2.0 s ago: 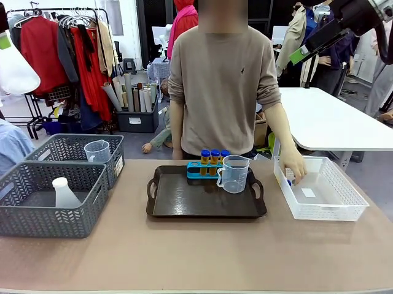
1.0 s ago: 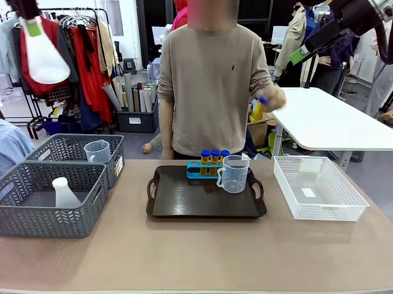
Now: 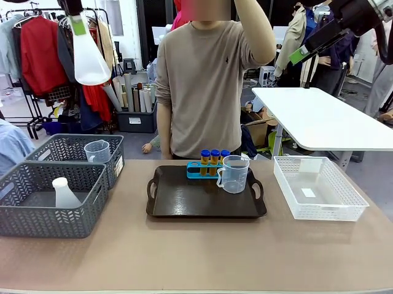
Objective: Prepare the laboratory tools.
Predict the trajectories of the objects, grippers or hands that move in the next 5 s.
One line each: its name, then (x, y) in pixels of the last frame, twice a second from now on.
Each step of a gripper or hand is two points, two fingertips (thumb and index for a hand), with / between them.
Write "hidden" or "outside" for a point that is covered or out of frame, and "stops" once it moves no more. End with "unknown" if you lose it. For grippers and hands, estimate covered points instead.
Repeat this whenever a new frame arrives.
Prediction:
translucent white conical flask: (90, 56) (126, 92) (151, 119) (151, 118) (144, 114) (147, 116) (161, 132) (175, 147) (181, 156) (184, 162) (191, 168)
blue-capped test tube with yellow liquid: hidden hidden (205, 26) (198, 87) (194, 134) (195, 158) (195, 160) stops
hand on the right: outside outside (205, 7)/(206, 13) (200, 74)/(195, 74) (197, 123)/(191, 124) (202, 146)/(197, 149) (224, 151)/(223, 156) (245, 157)/(248, 163) (254, 160)/(258, 166) (255, 160)/(259, 167) outside
robot's left gripper: (80, 33)/(76, 29) (120, 77)/(118, 73) (148, 104)/(147, 101) (151, 107)/(150, 104) (139, 98)/(138, 95) (140, 99)/(139, 96) (144, 103)/(143, 100) (174, 132)/(173, 128) (181, 147)/(181, 143) (181, 148)/(181, 144) (192, 158)/(192, 153)

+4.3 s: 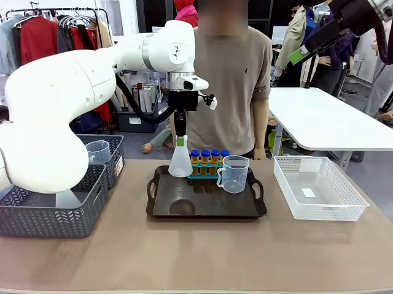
translucent white conical flask: (181, 159) (189, 166) (193, 170) (193, 173) (193, 176) stops
robot's left gripper: (181, 147)/(180, 143) (187, 154)/(186, 150) (194, 160)/(195, 155) (193, 164)/(194, 159) (193, 166)/(194, 161) (192, 163)/(193, 153) (189, 156)/(191, 144) (187, 158)/(189, 145) (189, 155)/(190, 142) (181, 123)/(177, 110) (158, 96)/(150, 83)

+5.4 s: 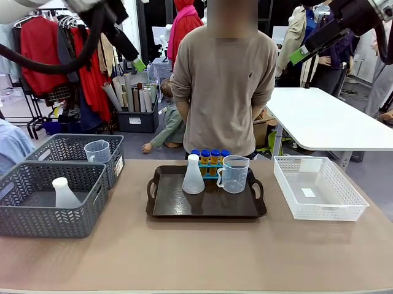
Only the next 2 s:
robot's left gripper: (141, 69)/(131, 58) (131, 56)/(121, 47) (122, 56)/(113, 49) stops

